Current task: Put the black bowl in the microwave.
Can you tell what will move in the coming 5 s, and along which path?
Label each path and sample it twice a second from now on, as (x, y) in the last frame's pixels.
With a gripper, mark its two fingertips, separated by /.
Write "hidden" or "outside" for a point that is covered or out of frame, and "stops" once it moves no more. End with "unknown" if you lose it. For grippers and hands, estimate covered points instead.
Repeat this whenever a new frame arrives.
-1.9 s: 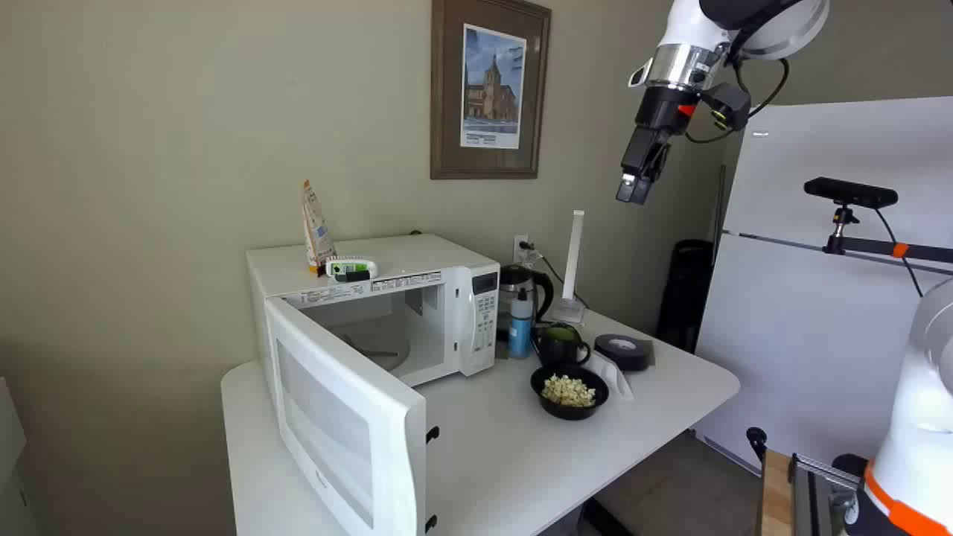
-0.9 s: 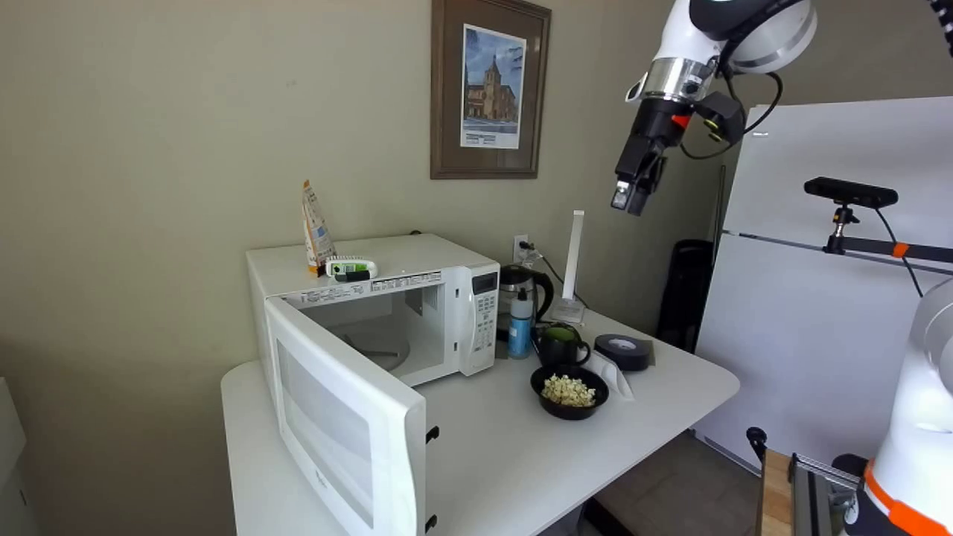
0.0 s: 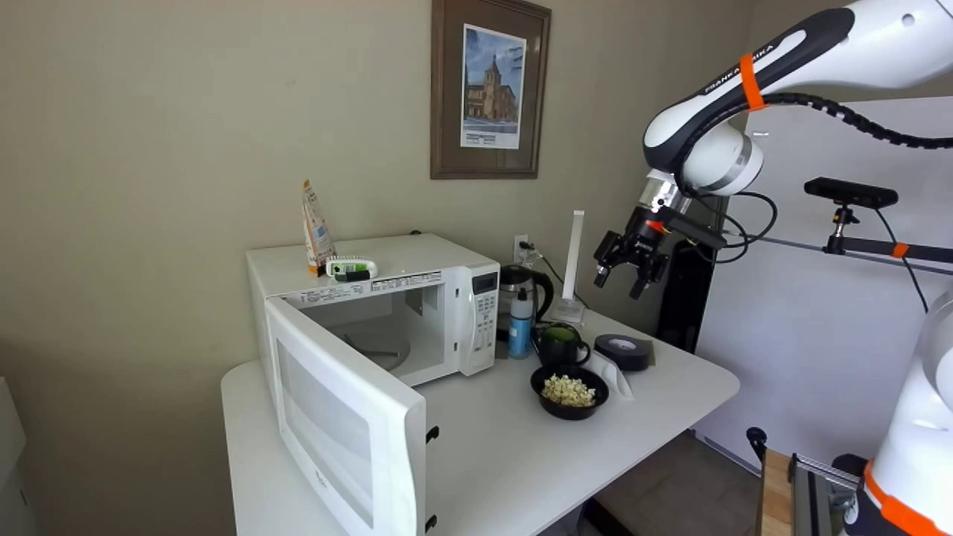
gripper: (632, 299)/(600, 289) (632, 299)/(599, 289) (637, 320)/(602, 312) (633, 363)/(596, 356) (622, 388)/(586, 381) (611, 392)/(576, 385) (607, 398)/(575, 391) (599, 392)/(582, 388) (596, 388)/(585, 385) (592, 387)/(588, 386) (590, 368)/(588, 368)

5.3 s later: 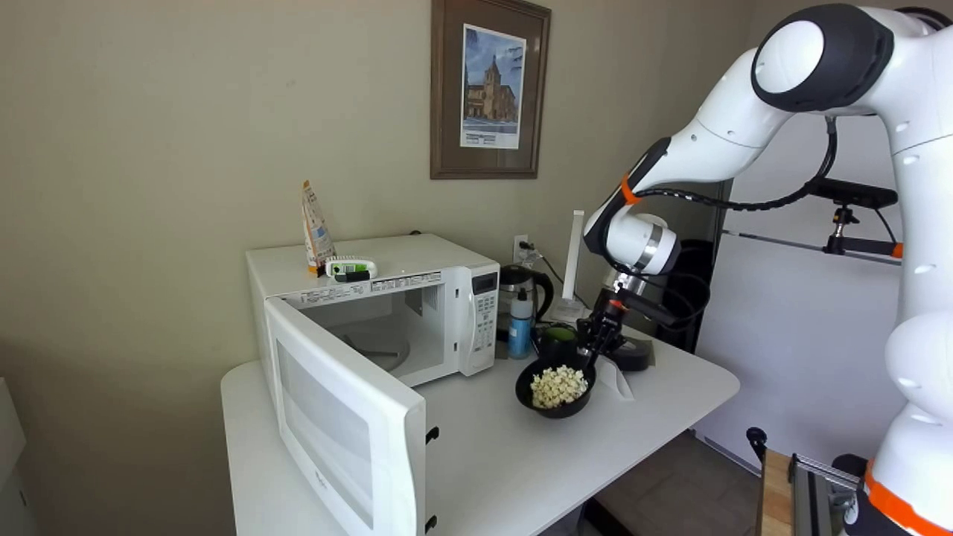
black bowl of popcorn: (555, 386) (511, 375) (466, 364) (431, 355) (431, 352) (414, 350) (392, 339) (389, 335) (379, 350) stops
gripper: (589, 369)/(587, 368) (574, 370)/(572, 368) (509, 353)/(506, 351) (469, 359)/(467, 357) (474, 356)/(471, 353) (449, 359)/(447, 356) (415, 347)/(414, 344) (417, 338)/(416, 335) (397, 372)/(395, 370) (380, 364)/(379, 361) (382, 354)/(381, 352)

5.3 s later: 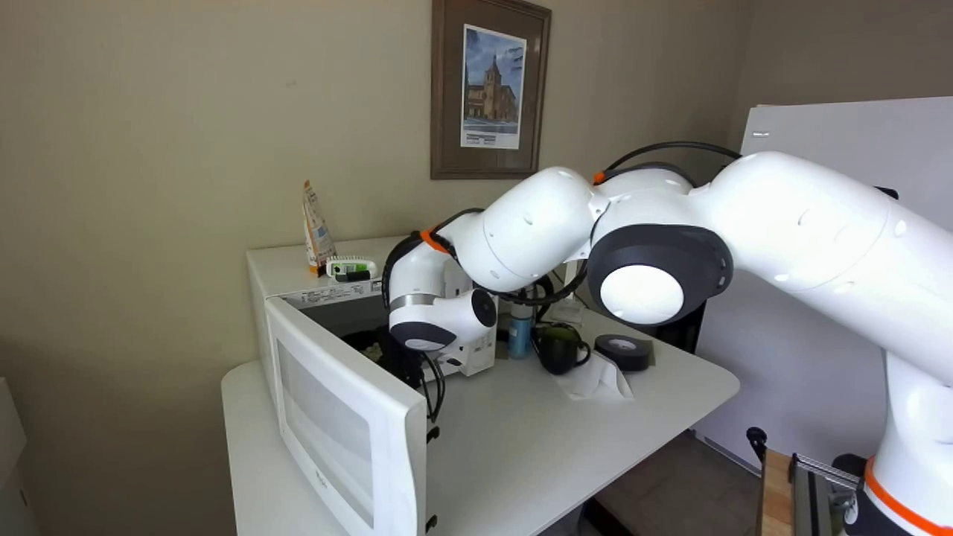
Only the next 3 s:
gripper: (388, 369)/(383, 359) (393, 383)/(379, 354) (408, 366)/(388, 334) (463, 365)/(435, 341) (498, 363)/(469, 340) stops

